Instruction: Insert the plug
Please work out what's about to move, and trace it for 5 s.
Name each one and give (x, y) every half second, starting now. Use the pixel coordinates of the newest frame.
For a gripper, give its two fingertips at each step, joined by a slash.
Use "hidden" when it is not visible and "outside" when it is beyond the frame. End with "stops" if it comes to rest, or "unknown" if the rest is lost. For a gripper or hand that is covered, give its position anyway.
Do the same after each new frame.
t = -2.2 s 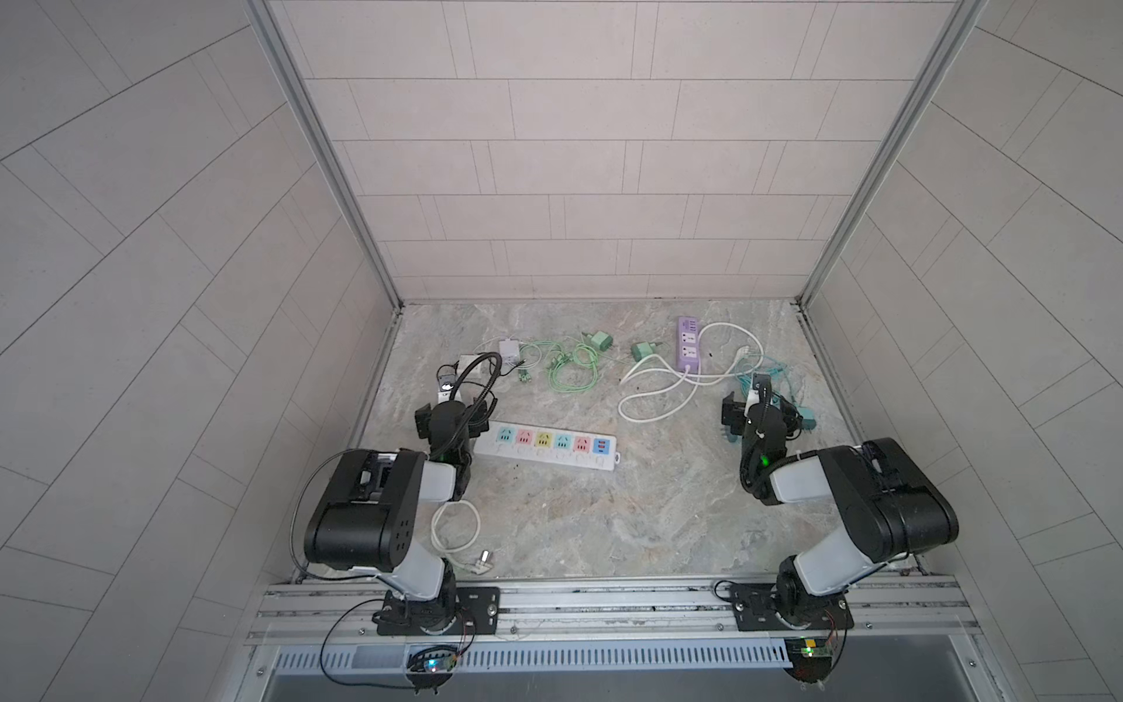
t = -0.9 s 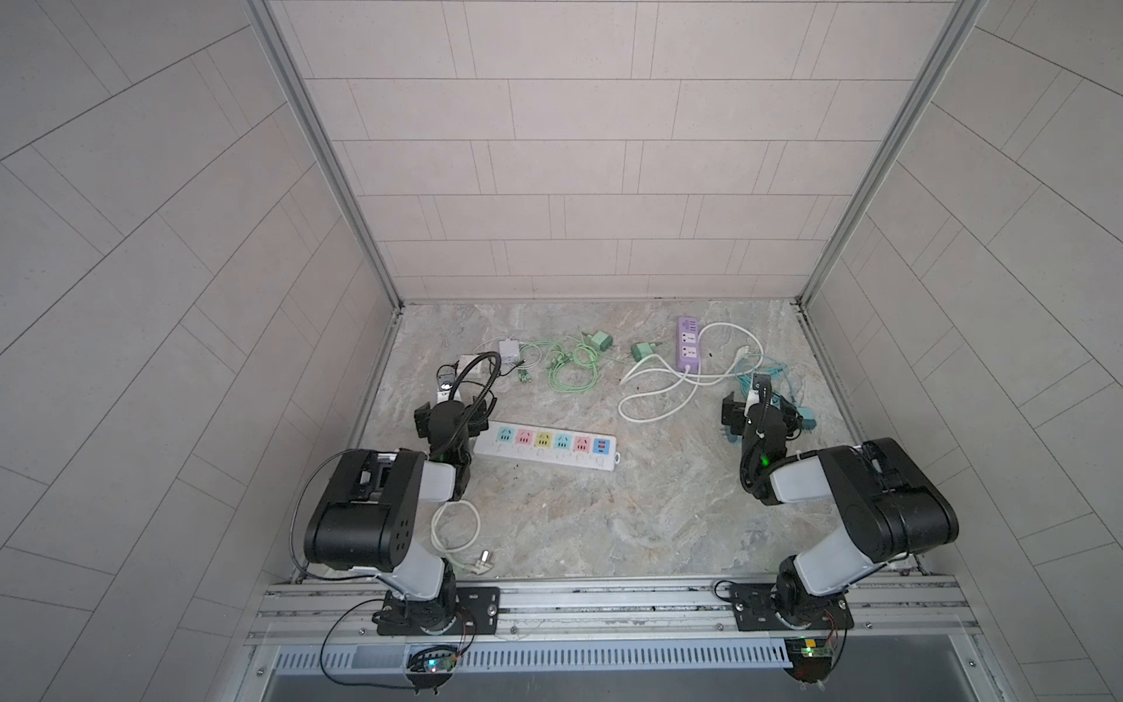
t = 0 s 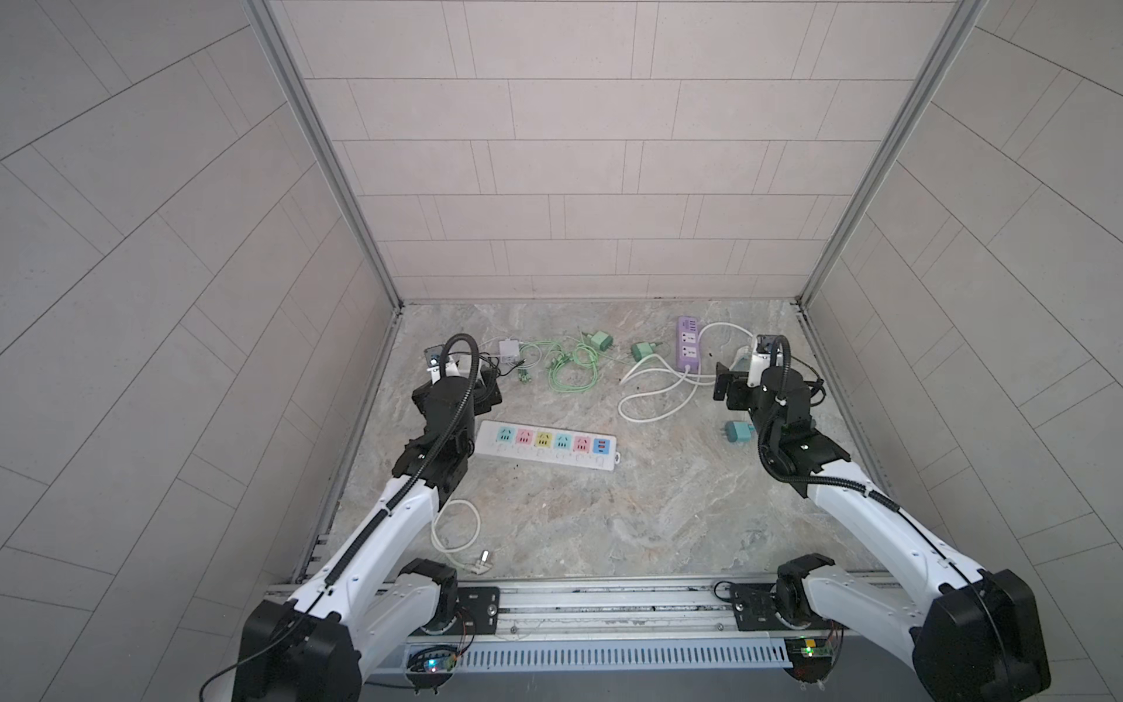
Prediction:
white power strip with colored sockets: (546, 446) (546, 446) (546, 446) (546, 446) (548, 447) (560, 454) (579, 466) (598, 479) (607, 484) stops
left gripper: (419, 391)/(493, 372) (449, 411)/(507, 398) (466, 432)/(516, 414) (474, 441)/(521, 425) (481, 437)/(527, 420) (479, 431)/(524, 412) (469, 423)/(514, 402) (459, 414)/(503, 392) (449, 406)/(492, 373) (448, 402)/(489, 359) (452, 397)/(490, 353)
right gripper: (718, 369)/(779, 377) (700, 394)/(719, 425) (694, 404)/(697, 435) (688, 412)/(689, 443) (684, 415)/(686, 445) stops

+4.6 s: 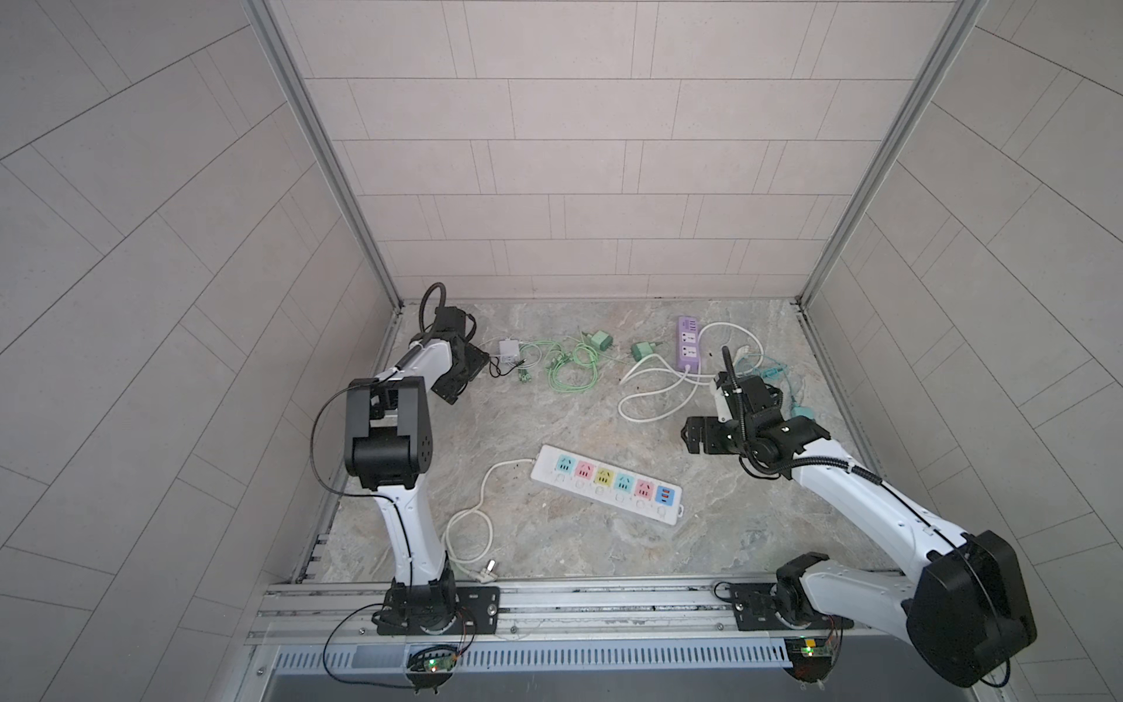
white charger with black cable: hidden hidden hidden hidden hidden hidden hidden hidden (463, 390) hidden (546, 405)
lavender charger with white cable: (509, 351) (509, 351) (509, 351) (509, 351) (509, 351) (508, 351) (506, 352) (504, 355) (516, 357) (546, 362) (573, 370)
left gripper: (449, 402)/(490, 358) (453, 395)/(490, 351) (454, 391)/(488, 347) (457, 390)/(487, 345) (462, 388)/(488, 345) (467, 388)/(490, 348) (457, 396)/(484, 360) (450, 403)/(481, 369) (466, 405)/(494, 380) (504, 398)/(527, 391) (529, 405)/(551, 406)
right gripper: (684, 419)/(686, 451) (686, 421)/(690, 453) (683, 421)/(686, 455) (679, 424)/(685, 456) (677, 425)/(684, 456) (677, 425)/(684, 456) (678, 425)/(684, 456) (678, 425)/(684, 456) (666, 424)/(675, 453) (638, 421)/(650, 446) (608, 405)/(624, 425)

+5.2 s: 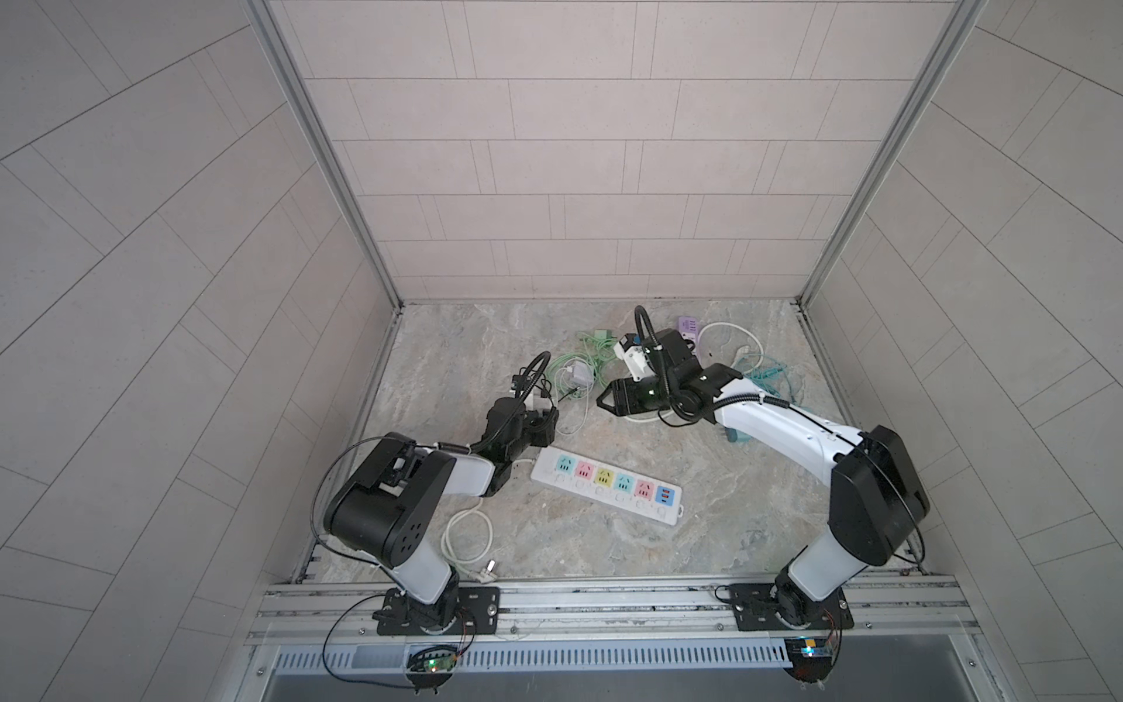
white charger with black cable: (546, 405) (556, 407) (563, 407) (563, 409) (563, 409) (564, 408) (580, 397) (625, 407) (663, 455) hidden hidden
left gripper: (533, 411)/(556, 412) (544, 412)/(567, 414) (551, 411)/(574, 418) (551, 412)/(574, 421) (551, 412)/(574, 421) (548, 410)/(573, 418) (521, 404)/(560, 404) (486, 417)/(538, 410) (513, 436)/(548, 431) (528, 444)/(552, 443) (547, 446)/(560, 463)
right gripper: (598, 397)/(614, 414) (574, 390)/(590, 405) (567, 391)/(581, 405) (564, 396)/(578, 410) (561, 398)/(576, 412) (562, 397)/(576, 411) (574, 385)/(591, 398) (625, 397)/(641, 414) (661, 452)/(676, 471) (656, 482)/(667, 502) (656, 495)/(665, 516)

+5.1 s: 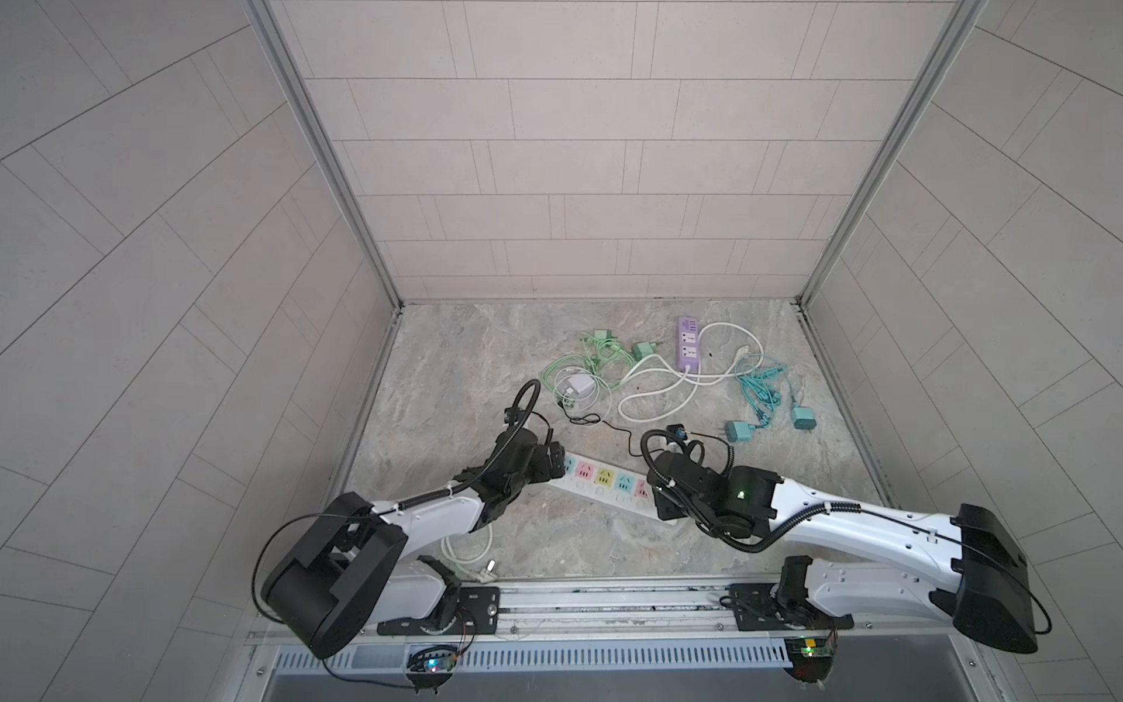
white power strip with colored sockets: (609, 486) (635, 504) stops
left gripper: (553, 446)/(563, 469) (576, 471)/(575, 501) (572, 480)/(569, 513) (569, 481)/(566, 514) (568, 481)/(564, 514) (566, 481)/(563, 515) (565, 480)/(561, 515) stops
right gripper: (656, 497)/(665, 518) (664, 498)/(671, 519) (665, 505)/(679, 529) (662, 512)/(674, 536) (657, 518)/(666, 542) (656, 522)/(663, 547) (654, 523)/(661, 548) (652, 522)/(659, 547) (660, 521)/(670, 545) (665, 519)/(679, 544) (671, 514)/(679, 538)

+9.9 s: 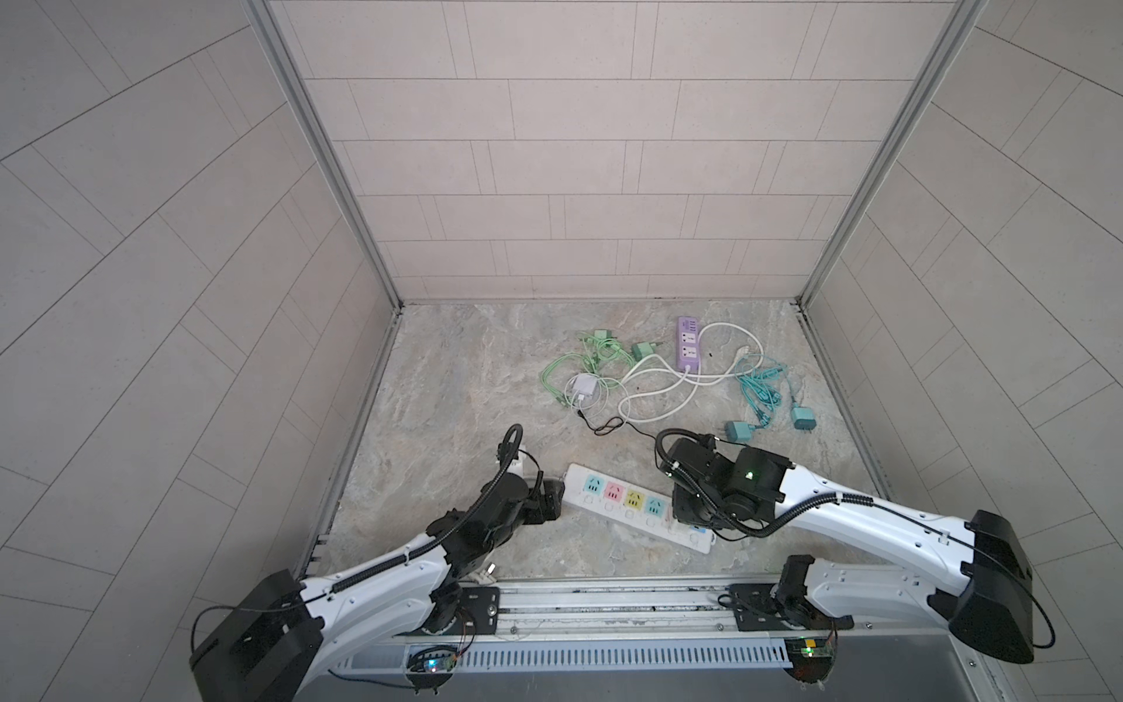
white power strip with colored sockets: (639, 509) (639, 509) (639, 509) (639, 509) (639, 509) (639, 509) (642, 498) (644, 483) stops
white charger with black cable: hidden hidden hidden hidden hidden (681, 548) (711, 525) hidden hidden hidden hidden
left gripper: (561, 481)/(558, 518) (581, 500)/(570, 535) (573, 489)/(565, 529) (558, 478)/(563, 519) (566, 467)/(576, 502) (568, 458)/(579, 493) (568, 458)/(579, 493) (565, 455)/(576, 493) stops
right gripper: (674, 502)/(683, 523) (679, 502)/(688, 523) (669, 510)/(678, 535) (657, 521)/(668, 544) (673, 538)/(692, 549) (676, 551)/(698, 549) (705, 530)/(726, 530) (698, 514)/(719, 518) (686, 504)/(704, 514) (675, 494)/(688, 510) (665, 486)/(676, 507)

